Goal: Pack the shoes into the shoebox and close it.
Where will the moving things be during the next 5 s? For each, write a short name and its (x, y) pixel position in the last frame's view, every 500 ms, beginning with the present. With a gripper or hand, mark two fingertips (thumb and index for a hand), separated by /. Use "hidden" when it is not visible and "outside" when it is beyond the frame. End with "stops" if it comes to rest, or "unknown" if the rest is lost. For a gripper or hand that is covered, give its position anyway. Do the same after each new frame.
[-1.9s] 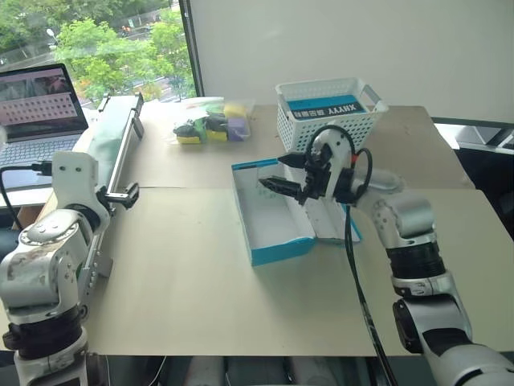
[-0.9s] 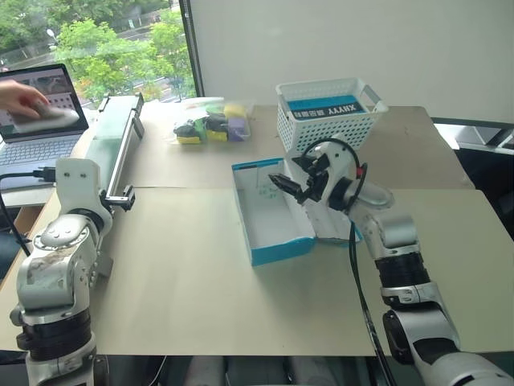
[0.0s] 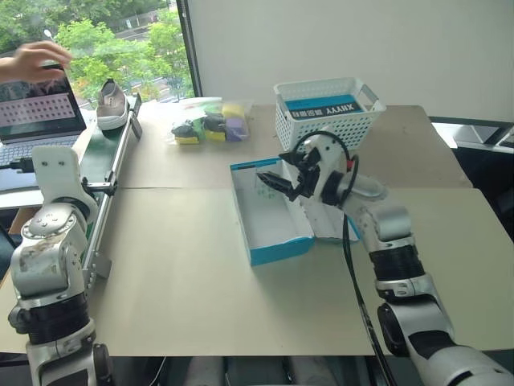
grey sneaker with white sole: (112, 107) (103, 130) (93, 154) (94, 156) (112, 120) (185, 107) (266, 119) (273, 120) (277, 139) (284, 171) (285, 194)
left gripper: (113, 173)/(67, 169) (108, 177)/(65, 173) (102, 171)/(62, 167) (106, 160)/(72, 151) (123, 135)/(91, 117) (191, 129)/(167, 105) (268, 145)/(252, 114) (274, 145)/(260, 115) (271, 160)/(253, 150) (236, 195)/(220, 188) (232, 204)/(216, 196)
right gripper: (257, 173)/(279, 155) (243, 186)/(263, 164) (238, 200)/(257, 177) (238, 201)/(256, 178) (237, 187)/(256, 167) (255, 142)/(270, 133) (279, 107)/(289, 109) (287, 114)/(294, 113) (290, 126)/(297, 124) (292, 157)/(297, 154) (288, 179)/(294, 174)

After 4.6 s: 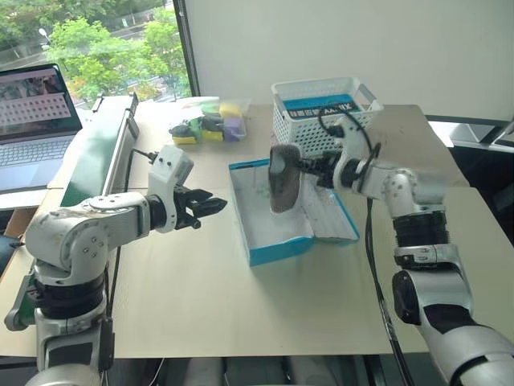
grey sneaker with white sole: (285, 178) (285, 198) (280, 208) (271, 211) (273, 210) (273, 210) (272, 211) (274, 211) (273, 211) (268, 210) (267, 210)
grey sneaker with white sole: hidden hidden hidden (107, 95) (107, 116) (96, 141) (85, 166) (76, 191) (114, 132) (181, 128) (233, 141)
blue shoebox with hinged lid: (287, 210) (293, 213) (298, 214) (292, 218) (291, 218) stops
left gripper: (227, 203)/(213, 195) (233, 205)/(217, 197) (230, 205)/(214, 198) (180, 197)/(157, 192) (104, 176)/(63, 174) (96, 192)/(55, 189) (88, 208)/(47, 205) (88, 208)/(49, 202) (129, 150)/(92, 143) (184, 157)/(151, 144) (221, 181)/(192, 163)
right gripper: (292, 164)/(297, 161) (286, 182)/(293, 177) (275, 194)/(286, 186) (252, 177)/(271, 160) (232, 192)/(246, 164) (217, 206)/(231, 177) (203, 220)/(216, 190) (207, 214)/(221, 184) (213, 161)/(227, 154) (240, 139)/(252, 137) (261, 131)/(273, 127)
human hand: outside outside (30, 103)/(46, 99) (93, 88)/(124, 84) outside outside outside outside outside outside outside

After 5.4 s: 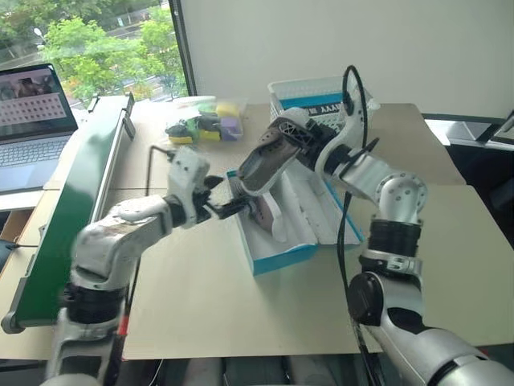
grey sneaker with white sole: (266, 210) (267, 210) (267, 210) (267, 211) (270, 215) (273, 218) (277, 222) (278, 218) (280, 216) (277, 214) (275, 213)
grey sneaker with white sole: (275, 151) (273, 165) (261, 196) (261, 207) (261, 216) (261, 222) (261, 228) stops
left gripper: (250, 200)/(224, 179) (216, 197)/(188, 179) (210, 203)/(181, 185) (193, 197)/(161, 177) (197, 207)/(168, 183) (209, 223)/(183, 195) (221, 239)/(198, 207) (230, 248)/(212, 214) (240, 250)/(227, 214) (237, 237)/(225, 202) (236, 222)/(222, 188)
right gripper: (278, 125)/(289, 120) (265, 136)/(275, 132) (237, 169)/(245, 163) (243, 186)/(251, 179) (244, 200)/(253, 192) (246, 210)/(256, 203) (248, 221)/(258, 214) (259, 194)/(276, 182) (330, 232)/(346, 226) (333, 256)/(345, 256) (347, 234)/(357, 233)

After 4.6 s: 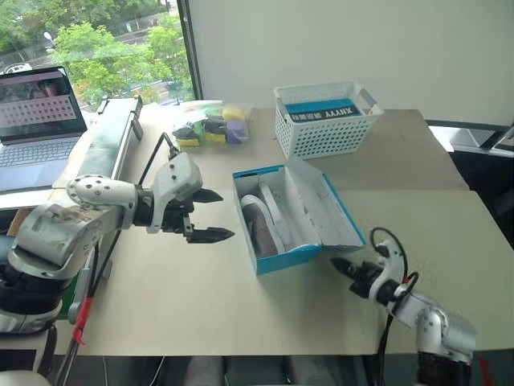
grey sneaker with white sole: (275, 214) (275, 213) (272, 210) (278, 207) (276, 206) (285, 200) (281, 205) (270, 208) (275, 214) (281, 207) (278, 211)
grey sneaker with white sole: (261, 228) (263, 228) (257, 222) (269, 221) (267, 220) (275, 213) (268, 220) (258, 231) (266, 230) (268, 219) (267, 224)
blue shoebox with hinged lid: (290, 216) (296, 211) (293, 209) (290, 208) (288, 207) (296, 199) (298, 198) (292, 198) (293, 212) (299, 197) (278, 210)
left gripper: (235, 233)/(223, 199) (236, 219)/(222, 185) (234, 225)/(220, 192) (233, 227)/(218, 193) (231, 227)/(215, 193) (231, 226)/(216, 192) (232, 228)/(217, 193) (234, 228)/(220, 194) (236, 228)/(222, 194) stops
right gripper: (330, 260)/(341, 260) (352, 228)/(361, 226) (314, 236)/(324, 235) (325, 231)/(333, 228) (323, 219)/(332, 215) (335, 201)/(343, 198) (326, 208)/(335, 205) (310, 224)/(320, 220) (324, 237)/(333, 234) (328, 210)/(337, 206) (318, 198)/(328, 197)

